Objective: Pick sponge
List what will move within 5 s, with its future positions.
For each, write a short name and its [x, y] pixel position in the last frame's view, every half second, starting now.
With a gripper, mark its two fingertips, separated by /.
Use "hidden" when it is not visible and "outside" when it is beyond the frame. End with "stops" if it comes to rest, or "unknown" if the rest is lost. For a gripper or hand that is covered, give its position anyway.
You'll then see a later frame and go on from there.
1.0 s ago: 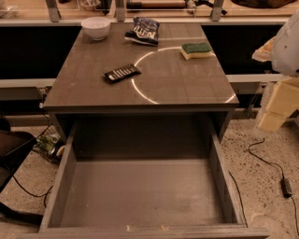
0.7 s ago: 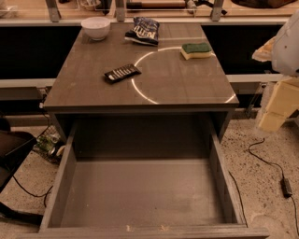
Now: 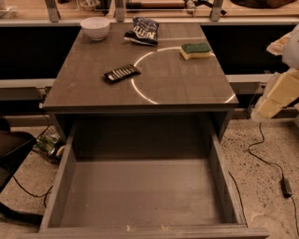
robot gripper with yellow fingers: [256, 119]/[254, 112] [243, 102]/[243, 97] [234, 89]/[234, 84] [226, 79]/[226, 75] [219, 74]/[220, 70] [208, 67]/[210, 63] [196, 60]/[198, 56] [187, 57]/[190, 53] [180, 57]/[184, 53] stops

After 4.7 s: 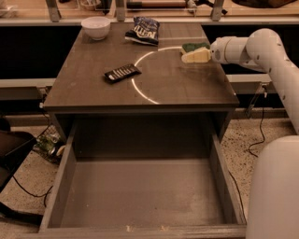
green and yellow sponge: [196, 51] [196, 51] [196, 51] [195, 51] [192, 50] [190, 50] [188, 49] [187, 46] [190, 35] [198, 27] [207, 20]
robot gripper with yellow fingers: [183, 59]/[185, 54] [182, 57]/[186, 52] [182, 55]/[186, 50] [181, 54]/[186, 48] [180, 54]/[185, 46] [180, 53]/[185, 46] [178, 53]/[183, 46] [179, 50]/[183, 42] [184, 40]/[186, 32] [192, 32]/[194, 24] [202, 27]/[202, 18]

